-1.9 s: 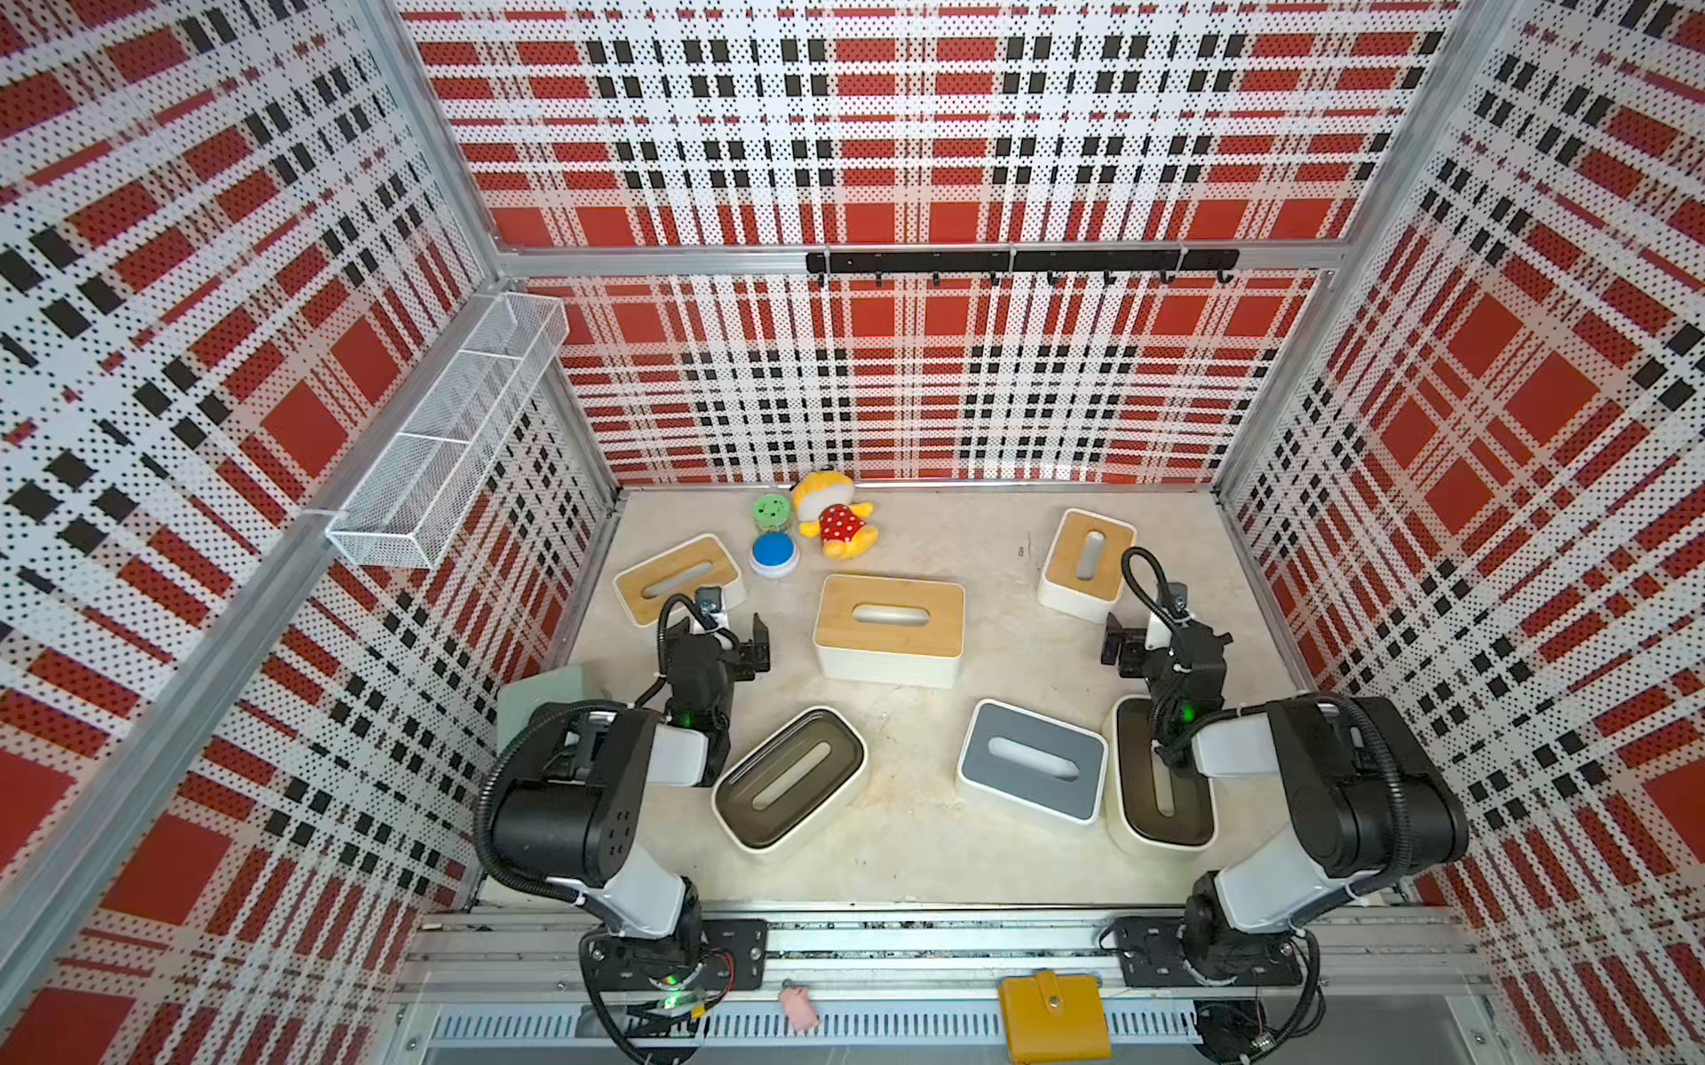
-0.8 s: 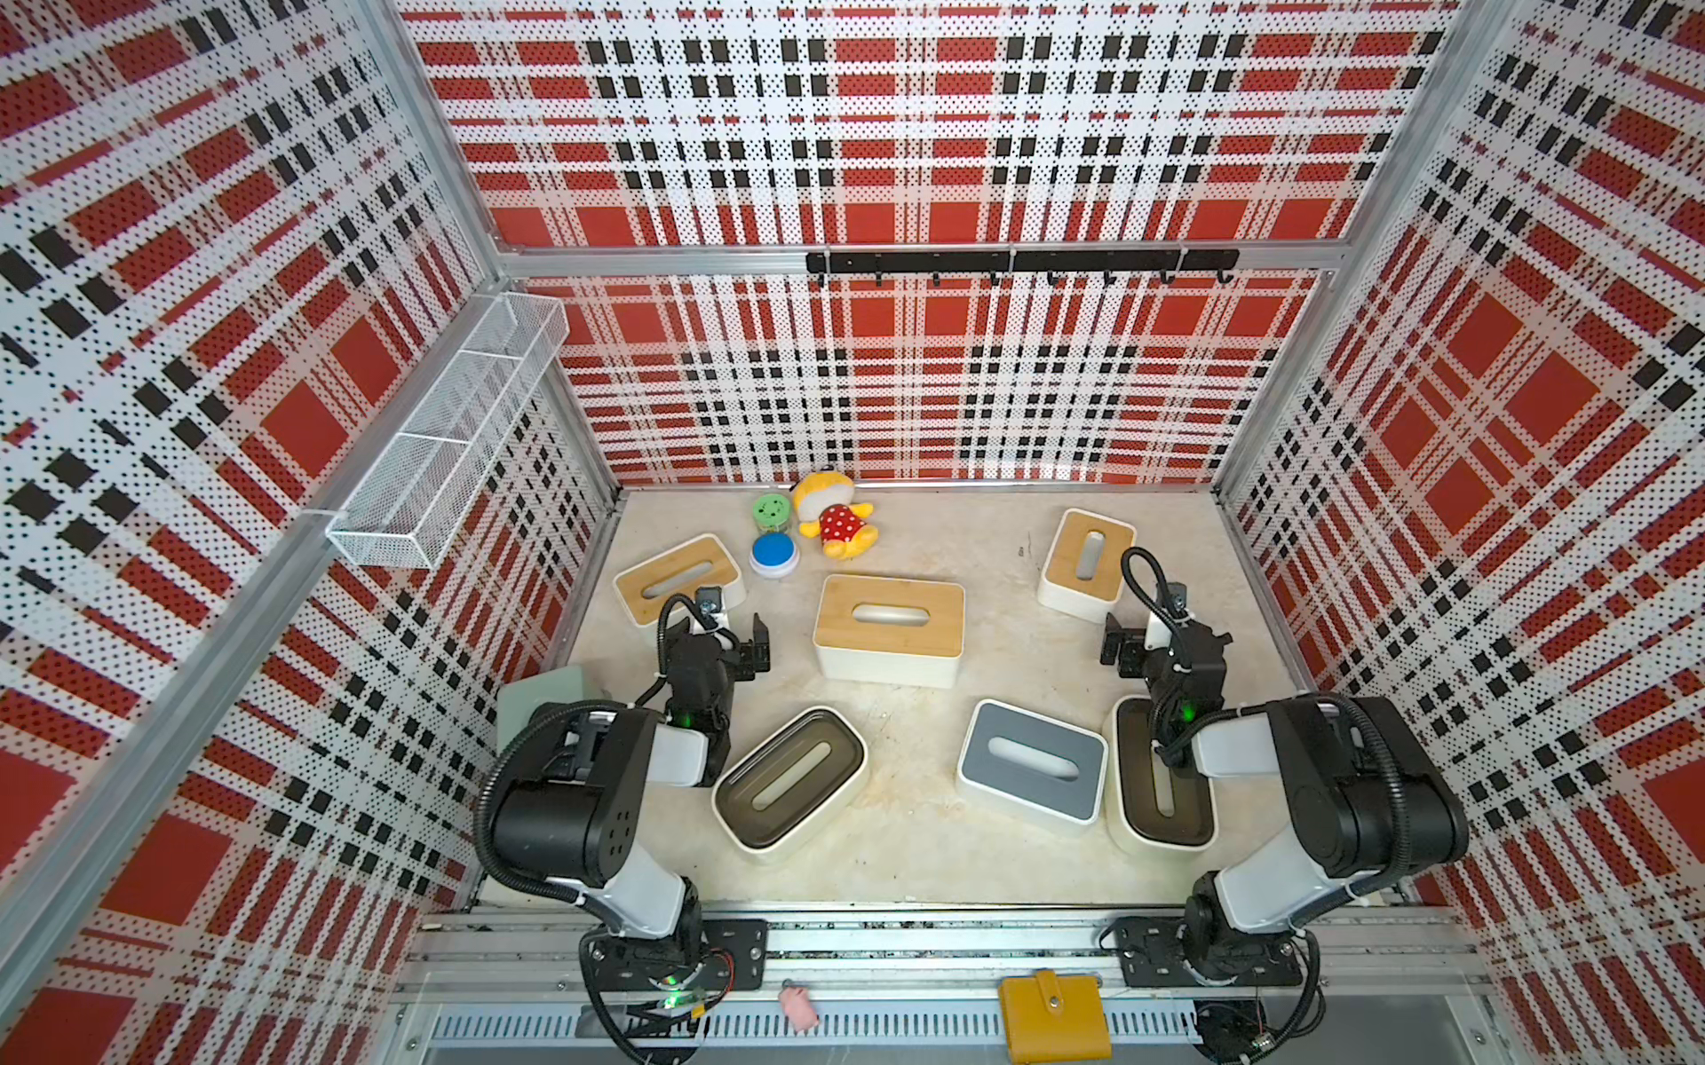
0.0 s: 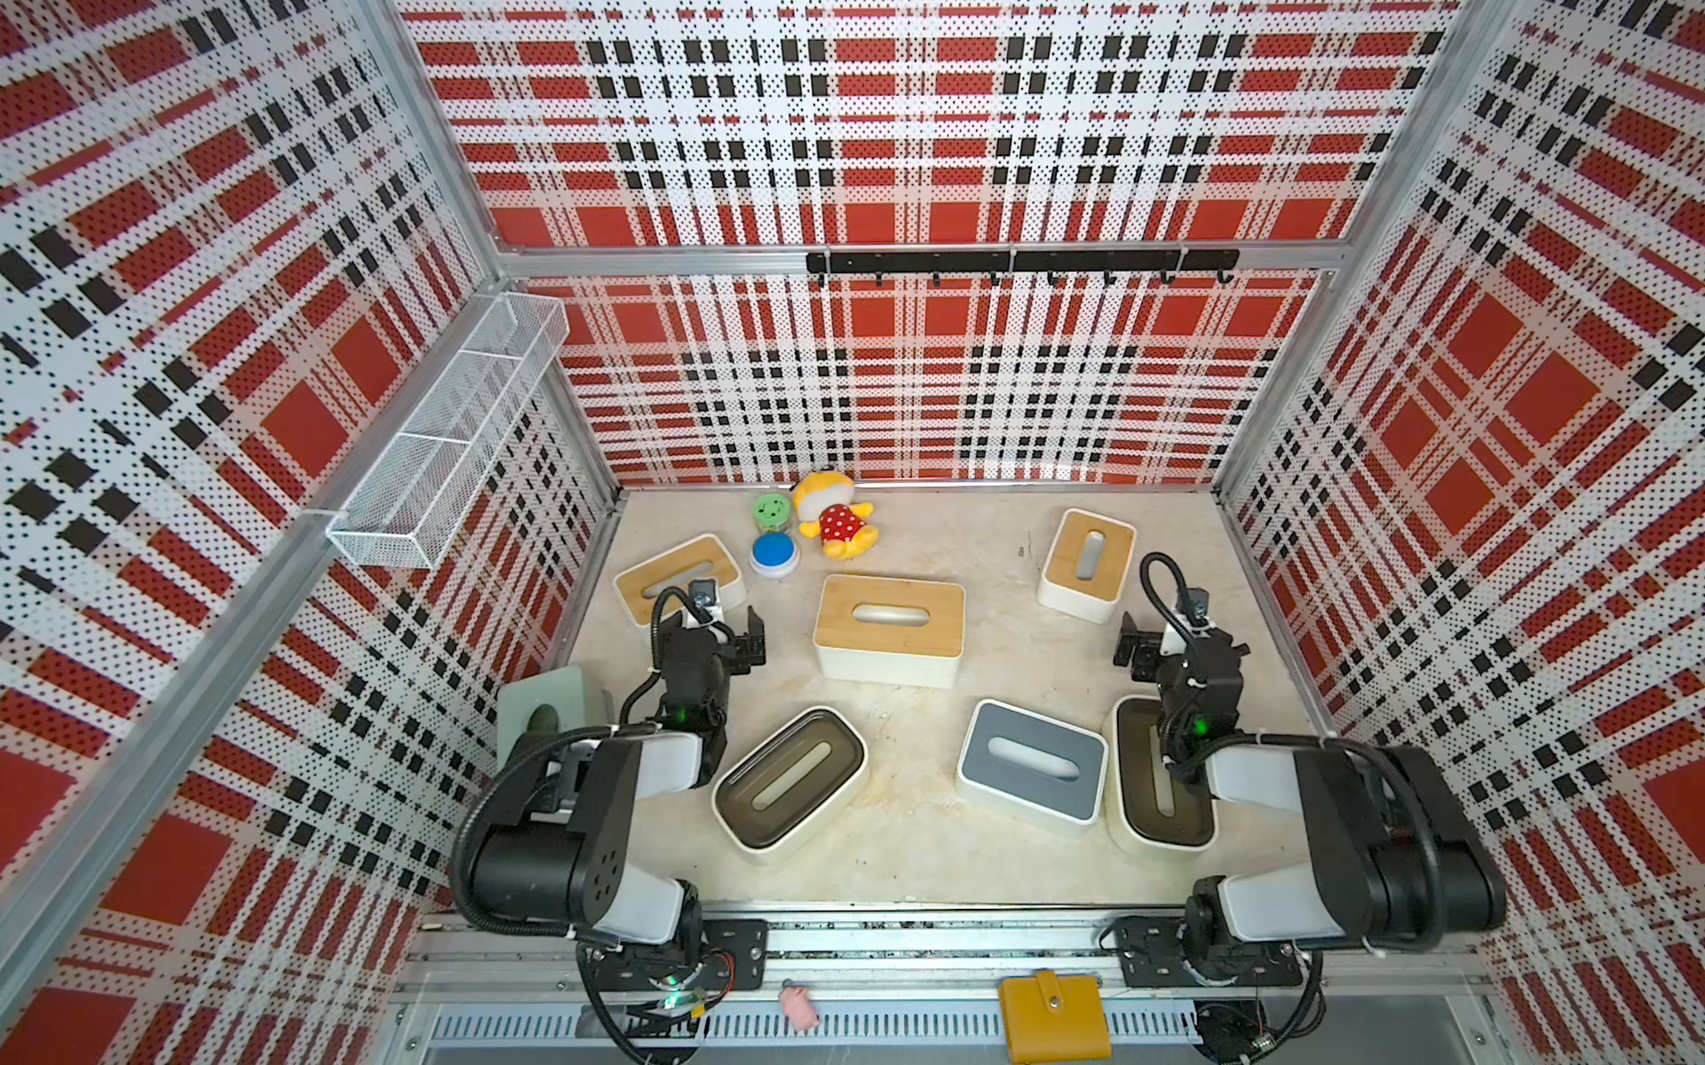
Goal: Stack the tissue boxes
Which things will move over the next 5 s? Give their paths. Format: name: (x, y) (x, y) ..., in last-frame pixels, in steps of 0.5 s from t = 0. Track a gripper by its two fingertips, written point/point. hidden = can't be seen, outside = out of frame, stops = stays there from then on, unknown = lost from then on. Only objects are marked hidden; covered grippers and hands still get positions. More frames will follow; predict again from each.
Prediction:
large white tissue box with bamboo lid: (890, 628) (890, 628) (890, 628) (890, 628) (899, 630) (930, 636) (948, 642) stops
robot's left gripper: (682, 615)/(750, 611) (666, 572)/(739, 558) (698, 636)/(768, 612) (785, 613)/(847, 600) (816, 618)/(875, 609) (857, 635)/(918, 632) (866, 643)/(929, 636) (863, 637)/(926, 627) (876, 628)/(937, 617) (874, 628)/(936, 618) (749, 596)/(826, 582)
robot's right gripper: (1128, 615)/(1196, 620) (1208, 561)/(1272, 599) (1189, 555)/(1242, 605) (993, 604)/(1045, 625) (948, 613)/(993, 633) (954, 612)/(997, 633) (979, 632)/(1024, 653) (978, 628)/(1020, 650) (976, 623)/(1017, 645) (978, 636)/(1019, 659) (1006, 604)/(1051, 628)

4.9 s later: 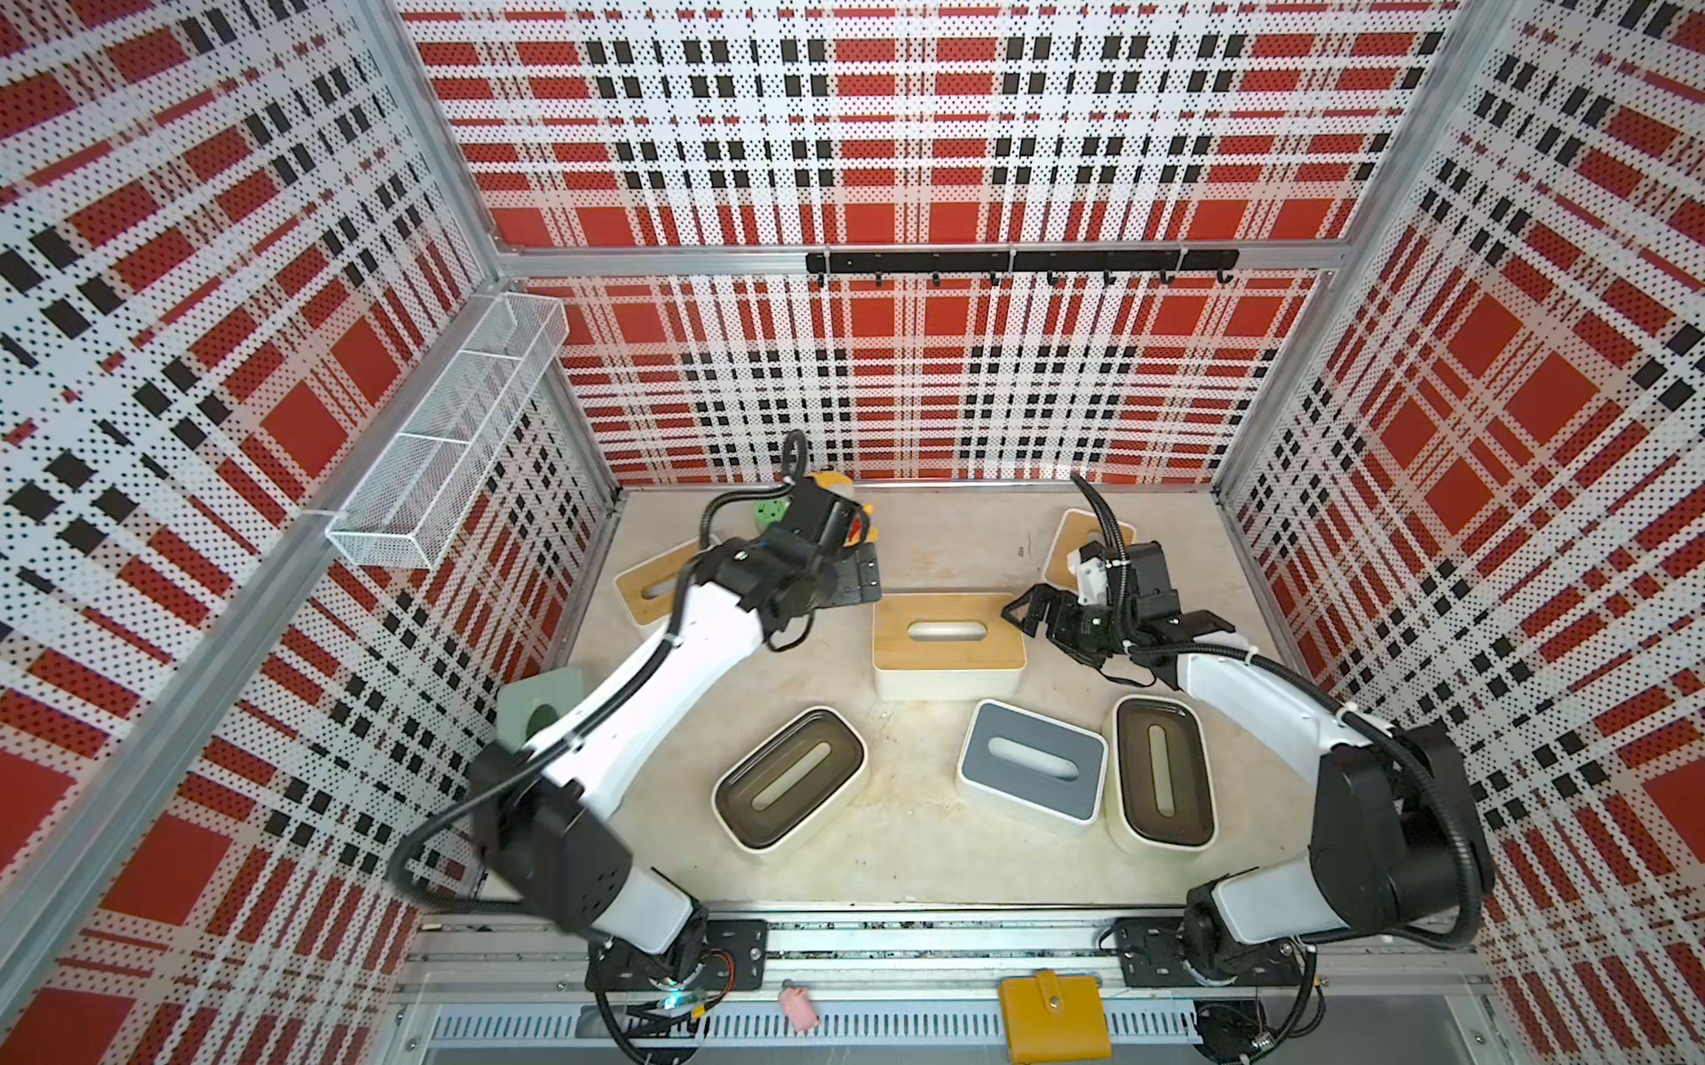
green tissue box: (557, 751) (557, 751) (557, 751) (557, 751) (562, 751) (600, 749) (607, 748) (616, 752) (624, 749) stops
robot's left gripper: (794, 582)/(867, 572) (620, 683)/(693, 649) (567, 707)/(634, 666) (554, 720)/(619, 679) (553, 728)/(612, 688) (606, 705)/(661, 671) (604, 720)/(649, 689) (614, 717)/(647, 694) (610, 701)/(646, 675) (622, 713)/(654, 689) (628, 706)/(650, 689)
robot's right gripper: (1003, 613)/(1048, 637) (986, 601)/(1030, 621) (975, 607)/(1016, 628) (973, 607)/(1014, 629) (971, 609)/(1011, 632) (960, 618)/(1001, 638) (938, 620)/(977, 637) (934, 616)/(973, 633) (928, 618)/(967, 634) stops

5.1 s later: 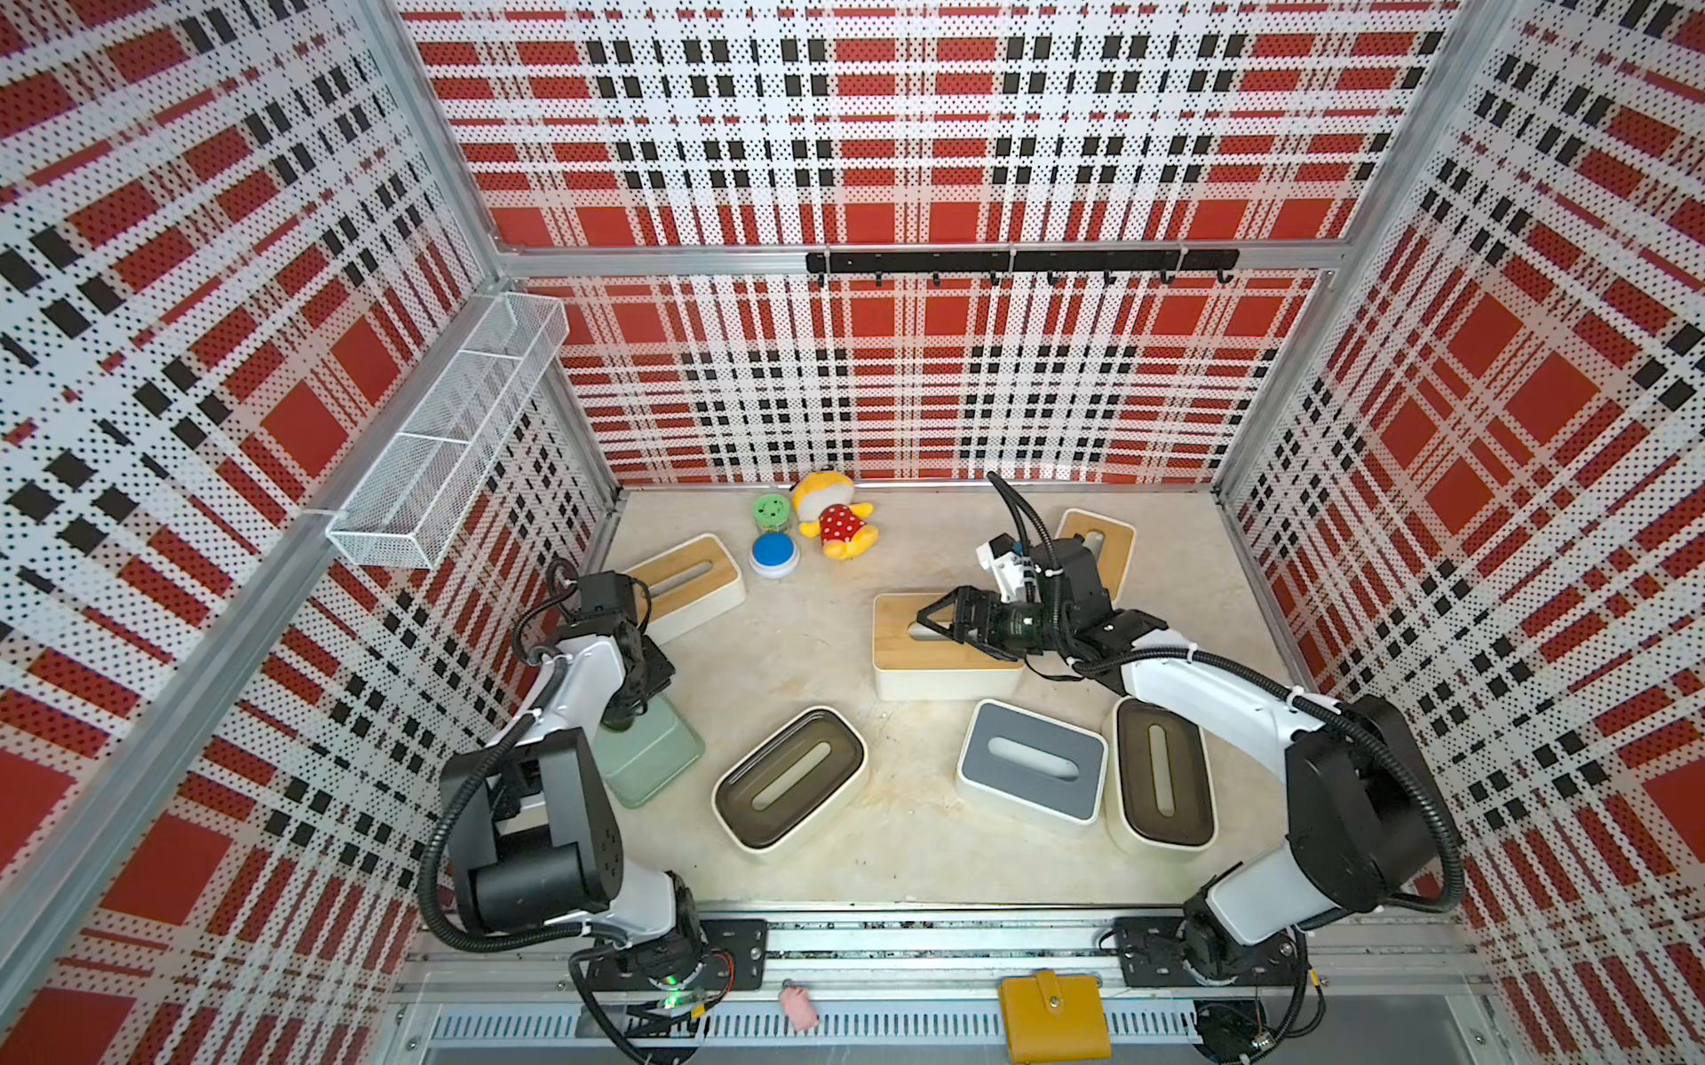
green tissue box: (631, 740) (649, 693) (717, 638) (843, 579) (939, 597) (951, 603) stops
robot's left gripper: (627, 702)/(649, 685) (637, 670)/(660, 654) (694, 590)/(721, 585) (851, 559)/(870, 576) (954, 596)/(961, 620) (968, 611)/(971, 635) (963, 626)/(966, 649) (961, 616)/(964, 647) (965, 604)/(968, 641) (961, 599)/(964, 645) (960, 578)/(965, 635)
robot's right gripper: (918, 618)/(956, 633) (926, 617)/(965, 631) (991, 563)/(1031, 583) (1010, 571)/(1057, 590) (1037, 586)/(1094, 602) (1047, 600)/(1105, 617) (1039, 614)/(1098, 628) stops

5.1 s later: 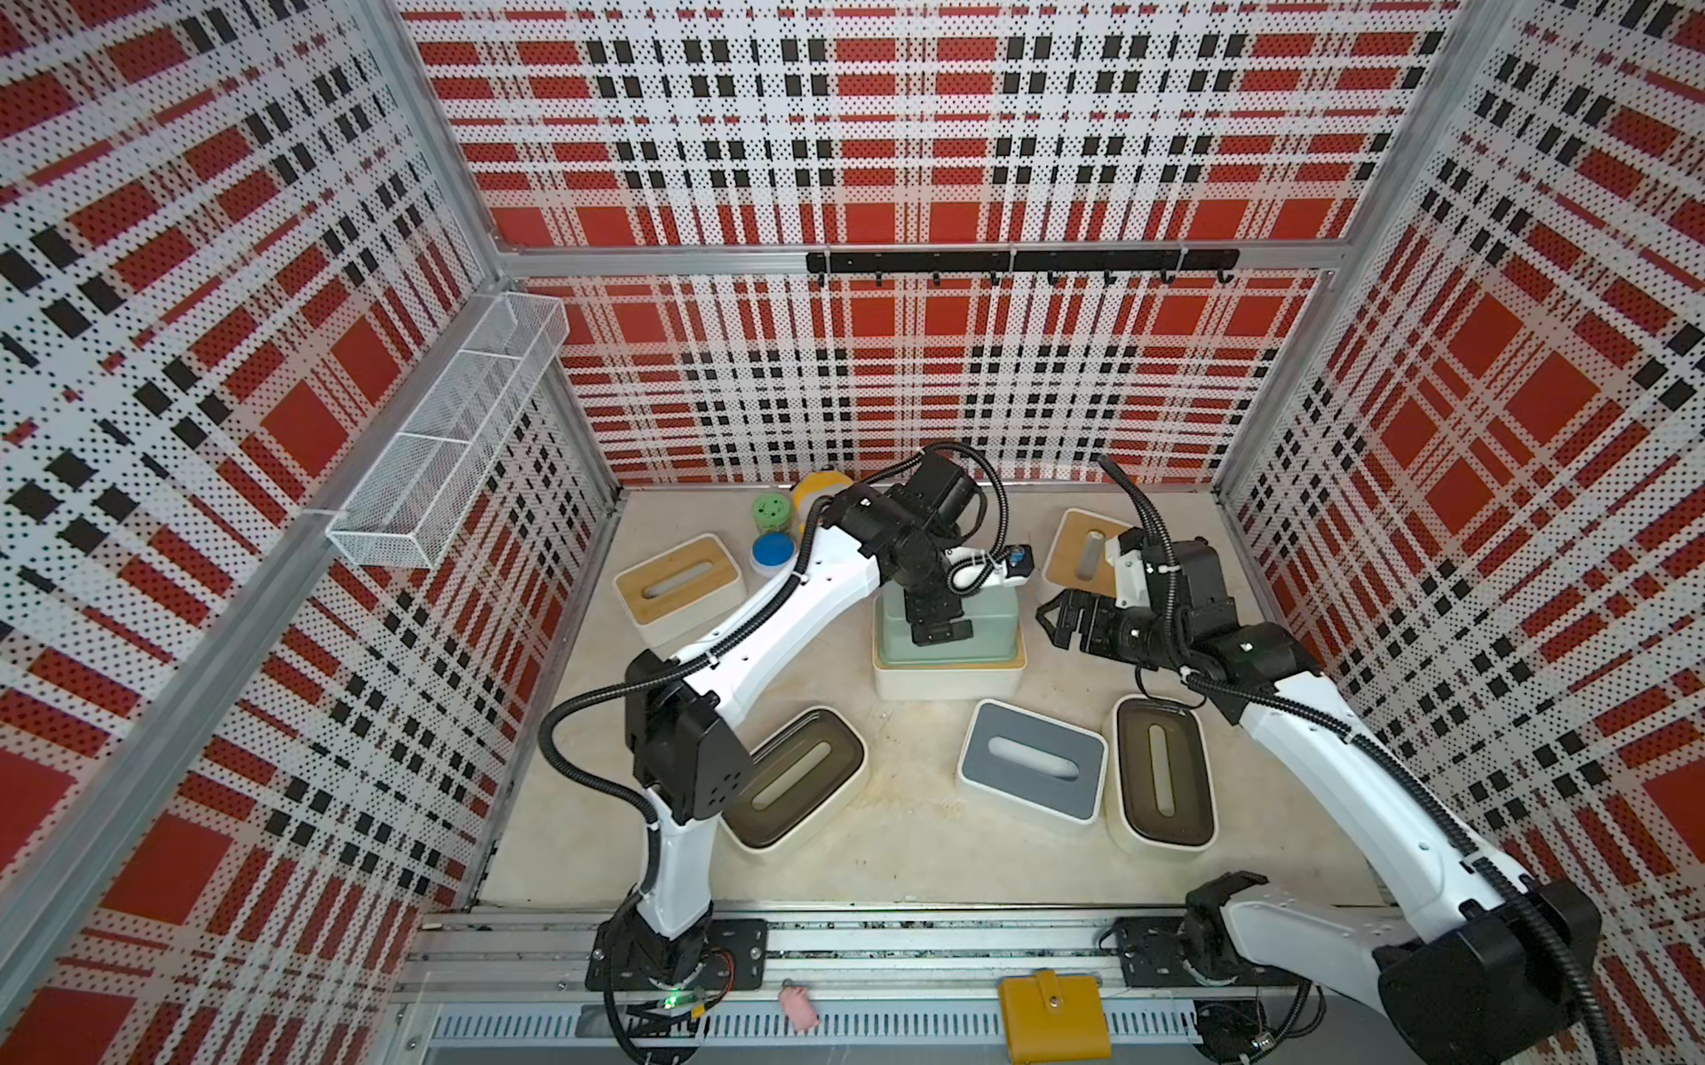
robot's left gripper: (957, 568)/(963, 639) (844, 505)/(906, 537) (873, 567)/(917, 539) (884, 583)/(932, 555) (889, 587)/(940, 561) (890, 598)/(942, 573) (887, 600)/(939, 576) (885, 601)/(938, 577) (862, 594)/(919, 572) (779, 581)/(840, 548) (694, 643)/(741, 587)
robot's right gripper: (1039, 613)/(1098, 627) (1038, 554)/(1086, 575) (1002, 553)/(1034, 583) (983, 566)/(1014, 595) (985, 572)/(1017, 601) (986, 577)/(1019, 607) (982, 578)/(1015, 607) (980, 579)/(1014, 607) (988, 568)/(1023, 598) (1010, 544)/(1048, 573) (1017, 543)/(1058, 570)

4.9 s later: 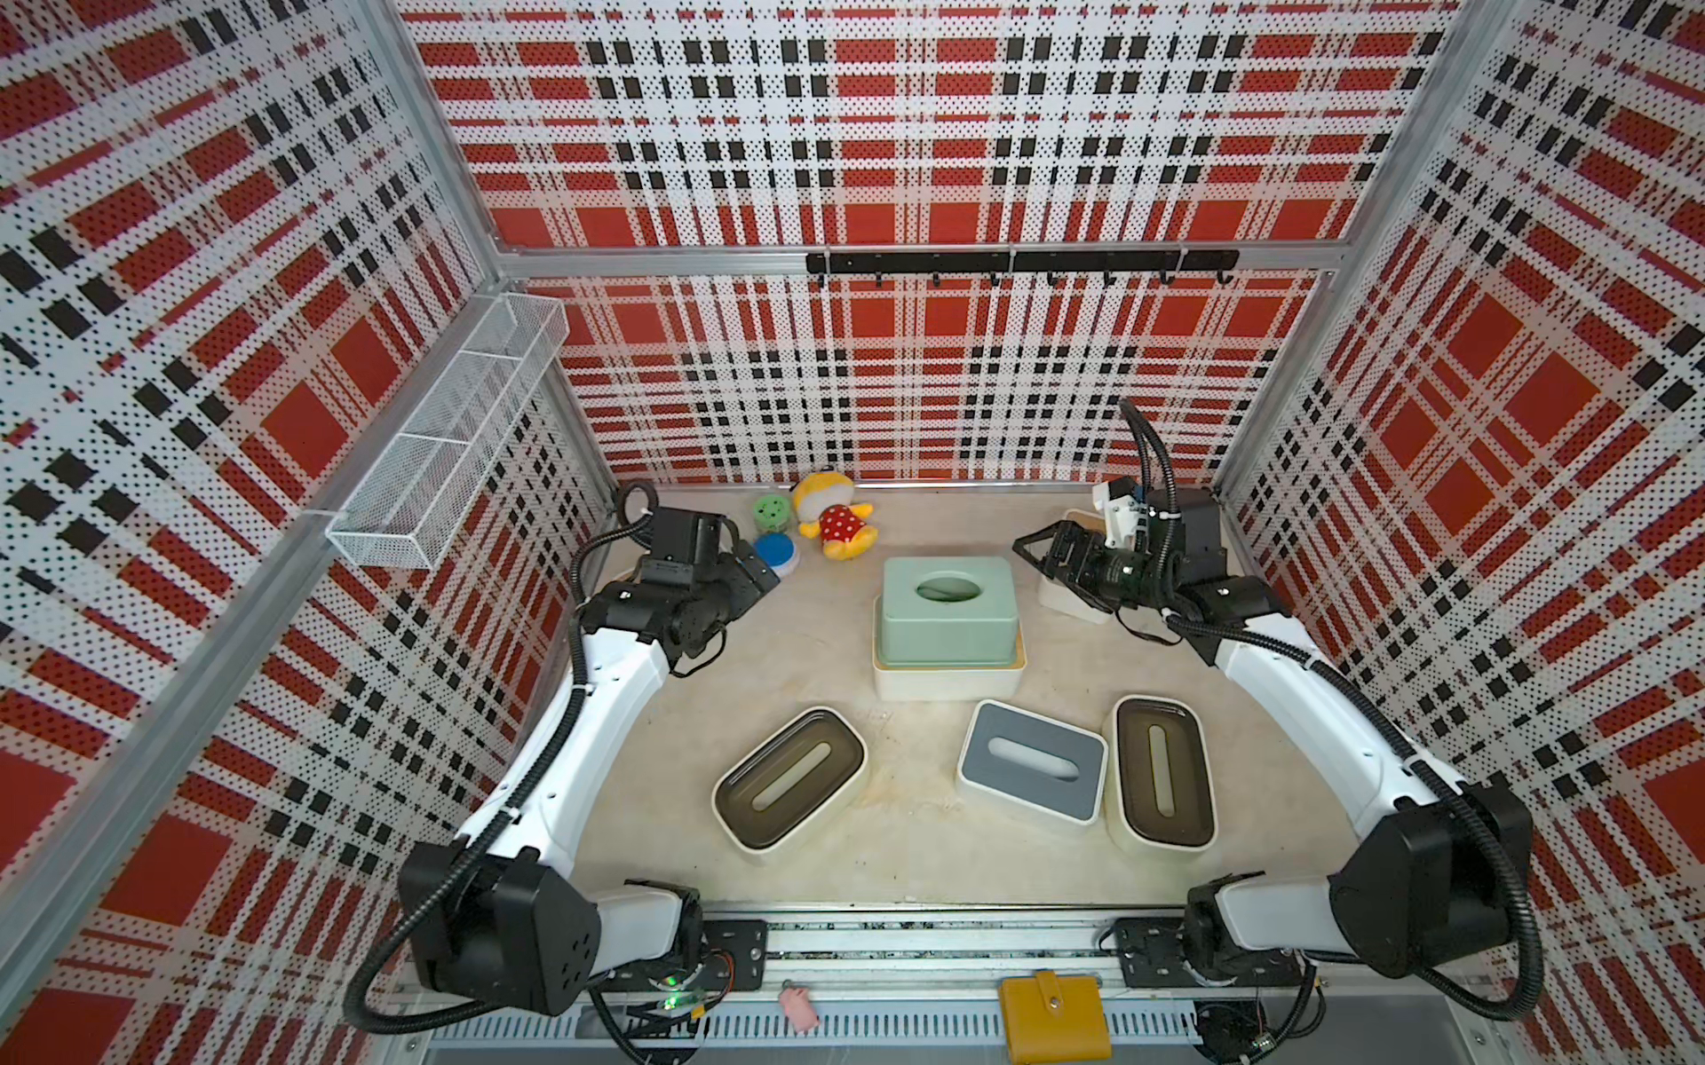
robot's left gripper: (708, 619)/(762, 569) (678, 660)/(709, 598) (678, 619)/(688, 558) (689, 619)/(690, 565) (691, 620)/(689, 575) (693, 618)/(692, 580) (692, 617)/(693, 584) (679, 634)/(690, 601) (665, 650)/(686, 613) (678, 653)/(699, 615) (688, 654)/(705, 624)
robot's right gripper: (1017, 544)/(1056, 571) (1018, 545)/(1057, 571) (1021, 573)/(1062, 592) (1027, 588)/(1070, 607) (1027, 592)/(1071, 611) stops

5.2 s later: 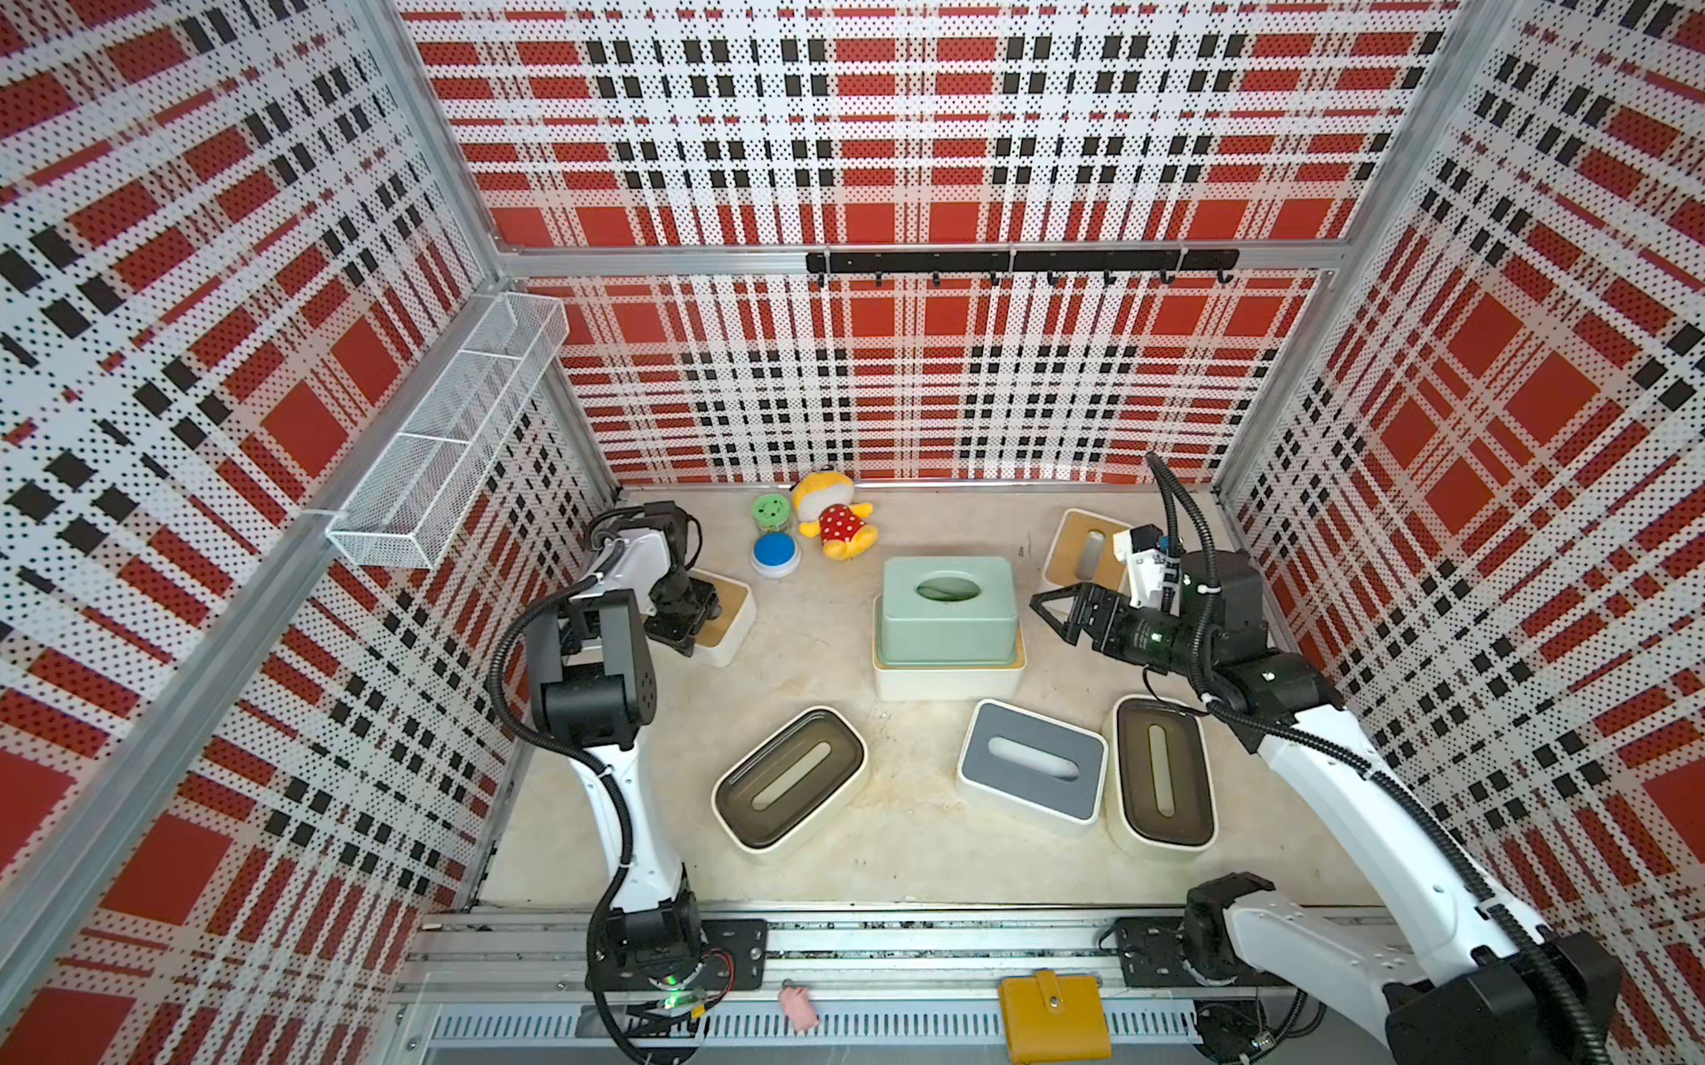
small white tissue box with bamboo lid: (693, 612) (693, 614) (717, 586) (773, 531) (835, 505) (905, 530) (924, 544) (924, 552) stops
robot's left gripper: (687, 654)/(702, 627) (675, 664)/(695, 639) (693, 631)/(719, 608) (742, 572)/(771, 554) (790, 511)/(823, 512) (857, 513)/(881, 544) (893, 510)/(906, 551) (889, 515)/(902, 555) stops
robot's right gripper: (1032, 601)/(1074, 617) (1031, 600)/(1072, 615) (1029, 575)/(1072, 590) (1033, 546)/(1078, 563) (1046, 525)/(1092, 548) (1034, 514)/(1076, 528) (1003, 531)/(1042, 521) (1005, 531)/(1045, 521) (993, 532)/(1026, 517) (958, 548)/(997, 538) (956, 559)/(986, 551)

